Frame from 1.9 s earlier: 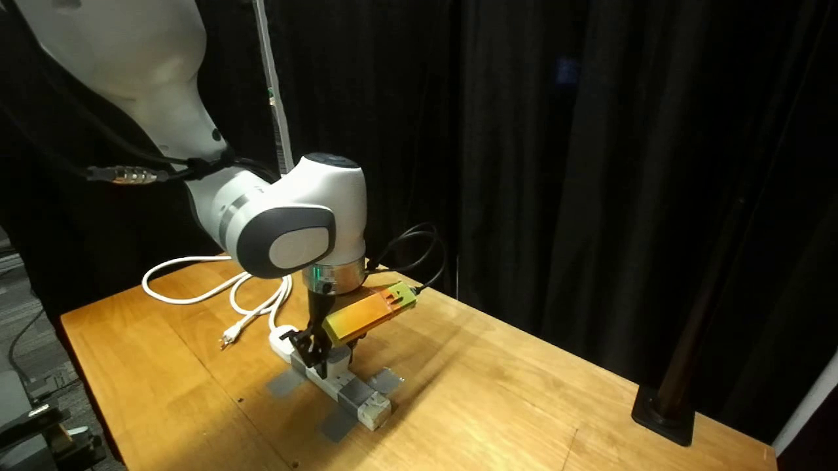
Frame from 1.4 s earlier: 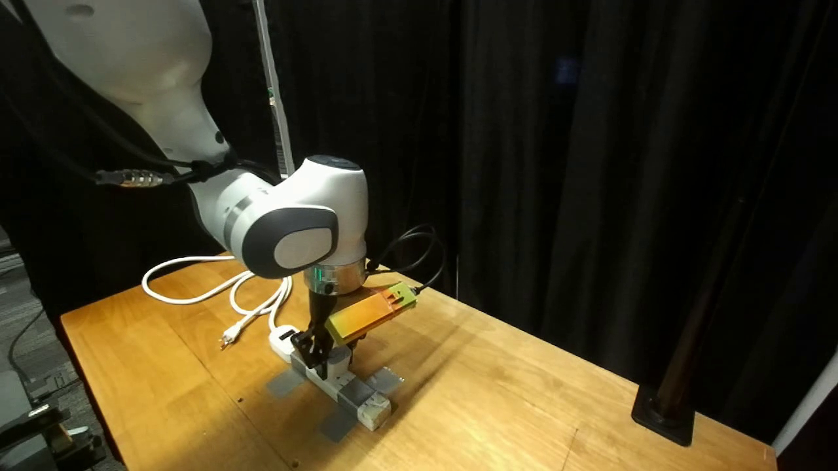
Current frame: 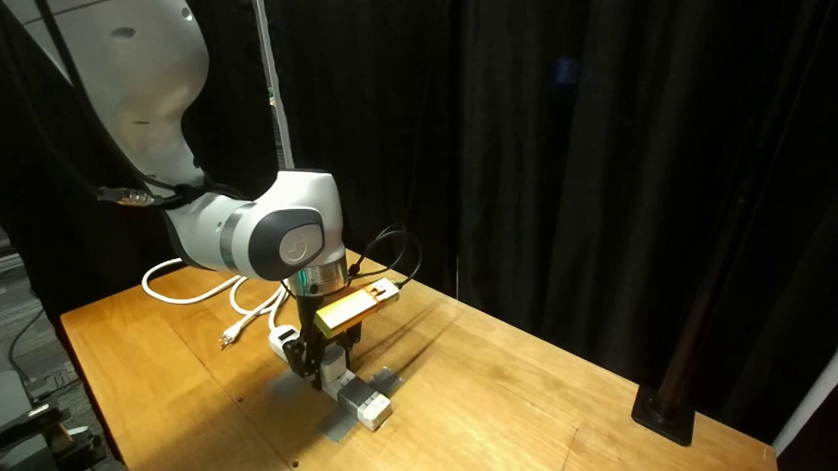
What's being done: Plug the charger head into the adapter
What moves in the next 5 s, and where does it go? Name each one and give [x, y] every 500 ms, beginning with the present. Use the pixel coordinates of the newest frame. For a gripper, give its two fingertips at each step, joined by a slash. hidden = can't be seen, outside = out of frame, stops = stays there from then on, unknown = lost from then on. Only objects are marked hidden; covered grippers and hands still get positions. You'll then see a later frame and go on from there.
gripper: [343, 370]/[320, 387] [343, 369]/[299, 394] [354, 336]/[309, 357] [357, 331]/[325, 348] [331, 352]/[326, 355] [321, 355]/[317, 357] [320, 355]/[316, 357] [324, 353]/[321, 355] [326, 355]/[323, 356] [338, 351]/[314, 357] [365, 319]/[318, 322]

